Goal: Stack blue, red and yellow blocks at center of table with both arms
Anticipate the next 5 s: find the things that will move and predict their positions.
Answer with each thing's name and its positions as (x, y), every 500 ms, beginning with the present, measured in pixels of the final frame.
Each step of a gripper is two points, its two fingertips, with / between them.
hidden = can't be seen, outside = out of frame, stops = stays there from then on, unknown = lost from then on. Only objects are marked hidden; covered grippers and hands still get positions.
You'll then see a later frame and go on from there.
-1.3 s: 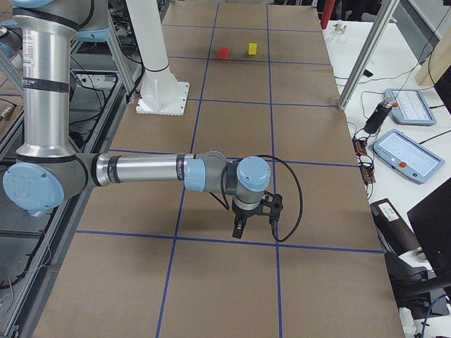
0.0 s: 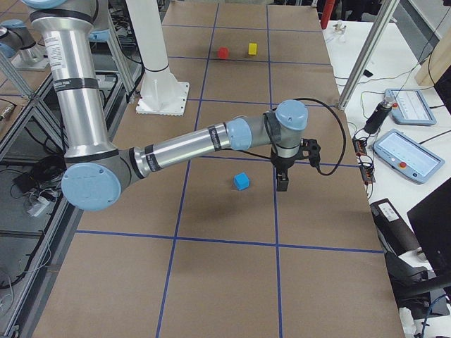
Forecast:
blue block: (241, 182) (241, 182) (241, 182) (241, 182) (241, 182) (242, 181) (245, 178) (254, 163) (263, 133) (272, 102) (266, 100)
robot's right gripper: (278, 166)/(280, 187) (266, 153)/(273, 171) (254, 157)/(261, 174) (248, 161)/(256, 178) (244, 168)/(252, 184) (240, 171)/(248, 186) (242, 175)/(246, 184) (258, 157)/(263, 166) (276, 117)/(278, 125) (275, 96)/(275, 103) (264, 95)/(265, 101)

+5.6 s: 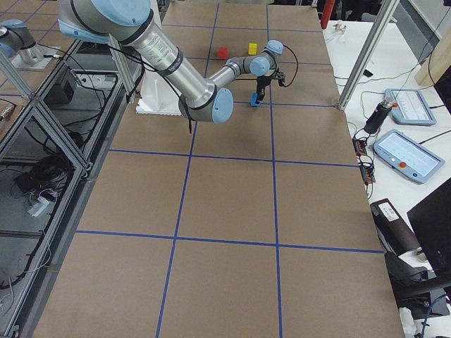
robot's left gripper: outside outside outside (259, 6)/(258, 13) (244, 30)/(241, 37) (232, 36)/(228, 43) (228, 40)/(223, 47) (226, 44)/(221, 51) (226, 47)/(222, 54) (226, 50)/(222, 57) (225, 51)/(223, 55)
robot's right gripper: (256, 98)/(257, 104) (257, 95)/(257, 104) (264, 87)/(263, 99) (275, 96)/(274, 109) (280, 121)/(282, 135) (279, 128)/(281, 143) (279, 129)/(281, 144) (278, 131)/(280, 145) stops

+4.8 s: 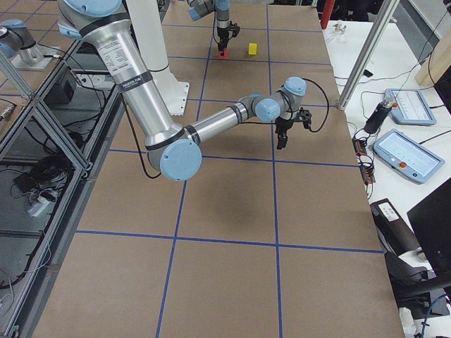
red block: (223, 53) (223, 53) (230, 61) (240, 73) (247, 81) (250, 84) (254, 88) (256, 90) stops
robot's left gripper: (225, 52)/(223, 56) (226, 51)/(223, 56) (232, 53)/(230, 59) (244, 72)/(244, 77) (252, 83)/(251, 89) (255, 89)/(254, 95) (256, 88)/(256, 94) (258, 88)/(257, 94) (258, 90)/(258, 96) (258, 88)/(258, 97) (262, 81)/(262, 90)

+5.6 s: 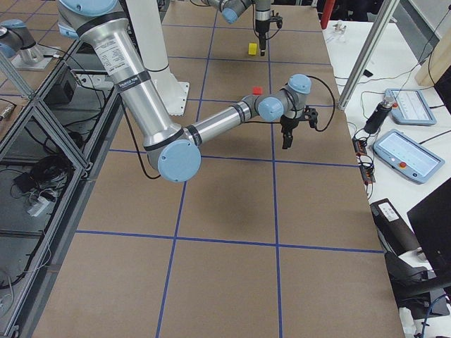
yellow block: (252, 49) (252, 49) (252, 49) (252, 49) (252, 49) (252, 49) (252, 49) (252, 49) (252, 49) (257, 50) (262, 51)
robot's left gripper: (261, 50)/(262, 57) (257, 38)/(255, 46) (254, 38)/(252, 45) (254, 40)/(252, 48) (254, 42)/(253, 50) (255, 43)/(253, 51) (254, 43)/(253, 51) (254, 44)/(253, 52) (254, 45)/(253, 52) (255, 47)/(254, 52) (263, 48)/(263, 53)

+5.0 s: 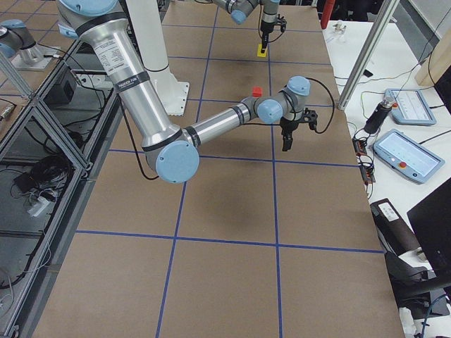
yellow block: (262, 51) (261, 56) (261, 62) (259, 70) (258, 78) (257, 84) stops
robot's left gripper: (263, 48)/(262, 53) (265, 48)/(266, 53) (260, 64)/(260, 70) (260, 76)/(260, 82) (258, 80)/(258, 86) (258, 82)/(258, 88) (259, 81)/(258, 88) (259, 81)/(259, 87) (259, 81)/(259, 87) (260, 80)/(260, 88) (261, 77)/(261, 87)

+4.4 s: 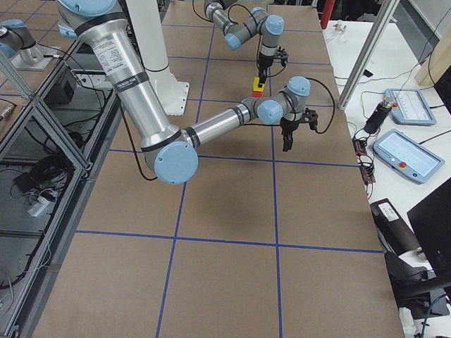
robot's left gripper: (259, 81)/(260, 87) (260, 77)/(261, 88) (262, 61)/(263, 71) (258, 25)/(255, 34) outside/(260, 7) outside/(262, 6) outside/(263, 4) outside stops
robot's right gripper: (284, 135)/(285, 150) (284, 135)/(285, 150) (287, 138)/(289, 154) (286, 169)/(291, 187) (273, 199)/(277, 219) (276, 200)/(278, 222) (271, 202)/(271, 226) (270, 204)/(270, 228) (271, 212)/(269, 237) (266, 221)/(264, 246) (267, 218)/(265, 244)

